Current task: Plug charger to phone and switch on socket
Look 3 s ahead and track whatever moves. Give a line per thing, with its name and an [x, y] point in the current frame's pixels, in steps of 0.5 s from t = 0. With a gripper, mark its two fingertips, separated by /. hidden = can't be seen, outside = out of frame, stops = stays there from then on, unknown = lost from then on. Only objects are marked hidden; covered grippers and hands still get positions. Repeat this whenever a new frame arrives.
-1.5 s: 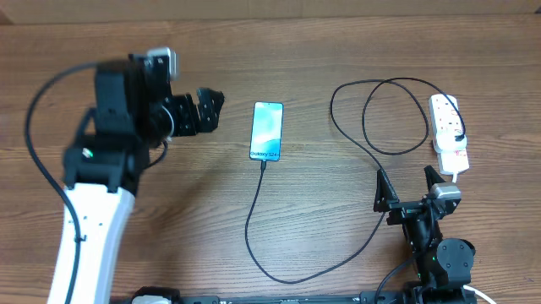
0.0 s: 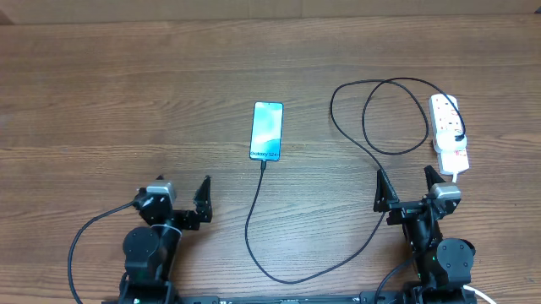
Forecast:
robot's left gripper: [163, 179]/[203, 179] [141, 178]/[187, 179] stops

